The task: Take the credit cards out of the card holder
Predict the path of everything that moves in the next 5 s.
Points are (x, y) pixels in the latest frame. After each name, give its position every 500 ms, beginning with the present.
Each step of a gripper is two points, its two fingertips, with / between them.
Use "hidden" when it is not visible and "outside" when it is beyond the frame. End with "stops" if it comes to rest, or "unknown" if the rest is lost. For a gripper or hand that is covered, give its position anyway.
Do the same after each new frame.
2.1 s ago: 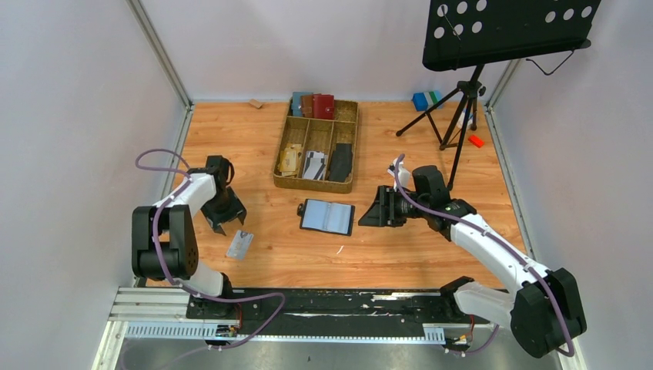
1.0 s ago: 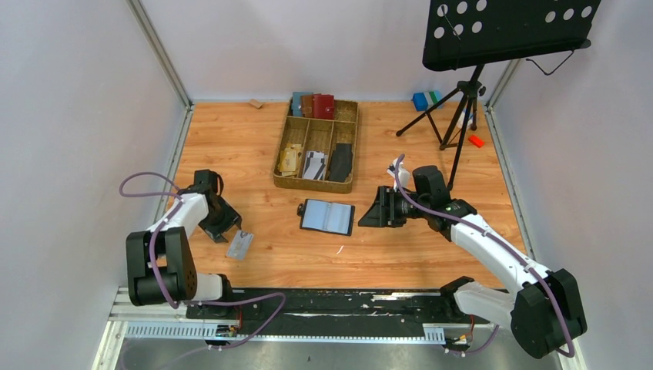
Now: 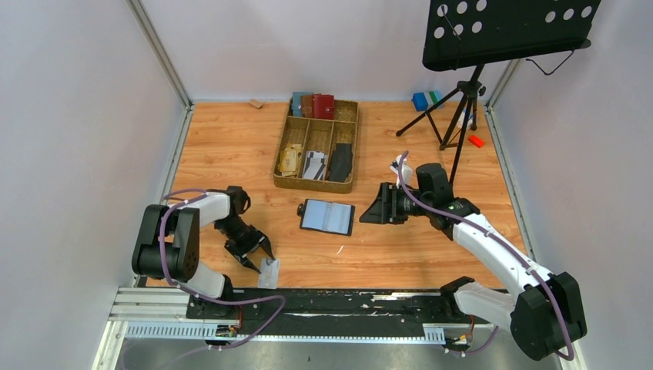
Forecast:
silver credit card: (269, 273) (272, 277) (272, 277) (274, 277) (280, 277) (293, 273) (296, 270) (296, 270) (296, 270) (297, 275) (298, 279)
robot's left gripper: (260, 273)/(273, 259) (260, 263)/(274, 251) (248, 232)/(264, 223) (246, 266)/(263, 255) (265, 282)/(279, 267) (296, 288)/(311, 275) (279, 252)/(295, 244) (271, 245)/(285, 243) (282, 254)/(294, 254) (285, 266)/(296, 266) (286, 270)/(297, 269)
robot's right gripper: (360, 219)/(370, 218) (360, 219)/(370, 219) (337, 233)/(347, 227) (323, 236)/(333, 232) (327, 223)/(339, 219) (350, 225)/(361, 221) (354, 244)/(366, 240) (350, 245)/(362, 242) stops

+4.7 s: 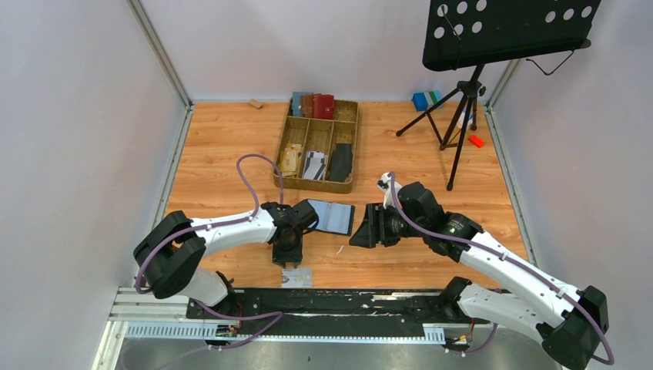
robot's left gripper: (285, 267)/(296, 267) (286, 270)/(297, 269) (282, 250)/(294, 249) (266, 288)/(289, 282) (274, 292)/(292, 286) (279, 289)/(294, 284) (286, 288)/(299, 283) (292, 288)/(300, 283) (293, 277)/(301, 274) (291, 260)/(293, 260) (304, 250)/(304, 250)
robot's right gripper: (350, 242)/(362, 240) (347, 254)/(359, 248) (330, 261)/(341, 248) (317, 265)/(323, 261) (313, 269)/(313, 269) (312, 274)/(312, 274) (312, 275)/(312, 275) (312, 274)/(312, 274) (317, 273)/(317, 273) (319, 260)/(322, 258) (335, 274)/(350, 244)

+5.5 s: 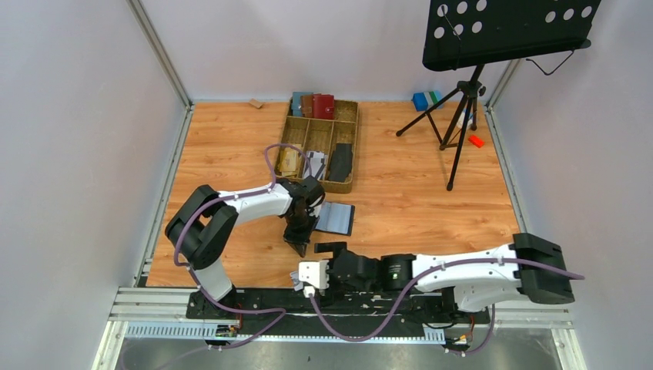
robot's left gripper: (304, 256)/(304, 256) (304, 261)/(304, 261) (304, 265)/(304, 265) (305, 266)/(305, 266) (305, 265)/(305, 265) (303, 262)/(303, 262) (302, 250)/(302, 250) (297, 235)/(297, 235) (292, 236)/(292, 236) (280, 237)/(280, 237) (281, 239)/(281, 239)
robot's right gripper: (319, 285)/(319, 252) (302, 290)/(297, 261) (299, 294)/(294, 267) (300, 289)/(295, 262) (303, 287)/(296, 262) (304, 287)/(295, 262) (303, 287)/(295, 264) (303, 288)/(295, 264) (303, 288)/(296, 267) (293, 286)/(288, 269) (296, 286)/(291, 265)

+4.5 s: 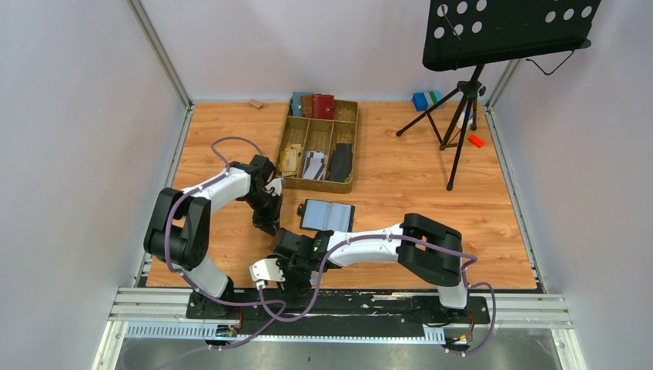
robot's left gripper: (280, 238)/(280, 238) (281, 239)/(281, 239) (282, 241)/(282, 241) (283, 242)/(283, 242) (283, 244)/(283, 244) (283, 244)/(283, 244) (282, 247)/(282, 247) (289, 254)/(289, 254) (293, 256)/(293, 256) (291, 268)/(292, 268) (290, 281)/(301, 276)
robot's right gripper: (293, 286)/(288, 269) (296, 286)/(291, 265) (303, 285)/(299, 266) (303, 285)/(300, 266) (303, 286)/(301, 264) (304, 286)/(303, 267) (304, 285)/(304, 270) (310, 288)/(310, 273) stops

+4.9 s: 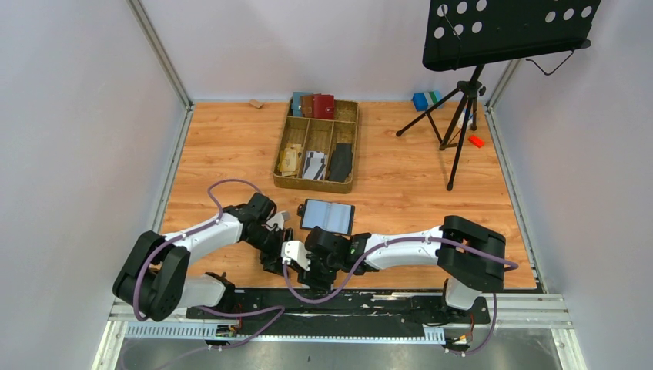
robot's left gripper: (289, 277)/(301, 271) (294, 286)/(303, 280) (301, 284)/(308, 277) (304, 282)/(309, 277) (309, 277)/(309, 277) (311, 273)/(311, 273) (312, 270)/(312, 270) (312, 266)/(312, 266) stops
robot's right gripper: (312, 287)/(313, 273) (312, 287)/(313, 273) (312, 287)/(313, 273) (312, 287)/(313, 273) (315, 285)/(316, 271) (317, 285)/(320, 263) (318, 269)/(327, 242) (336, 265)/(354, 267) (337, 269)/(349, 278) (333, 277)/(339, 282) (335, 280)/(337, 282)

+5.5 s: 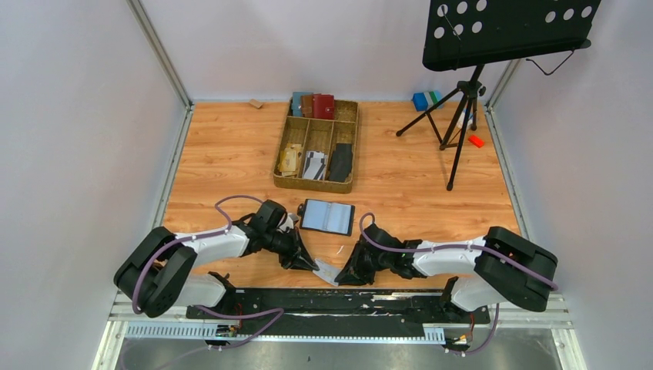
silver credit card: (326, 272) (325, 262) (318, 181) hidden (315, 164) (314, 167) hidden (314, 166) stops
robot's left gripper: (318, 269)/(318, 269) (319, 260)/(319, 260) (311, 173)/(311, 173) (295, 135)/(295, 135) (312, 142)/(312, 142) (317, 148)/(317, 148) (313, 140)/(313, 168) (294, 125)/(313, 150) (275, 206)/(302, 214) (280, 218)/(304, 220) (292, 218)/(308, 219)
robot's right gripper: (335, 281)/(337, 282) (338, 246)/(348, 255) (352, 218)/(365, 222) (369, 206)/(383, 206) (384, 201)/(397, 200) (389, 198)/(403, 198) (392, 196)/(406, 195) (381, 193)/(399, 193) (356, 212)/(376, 215) (345, 217)/(360, 222) (338, 218)/(347, 222)

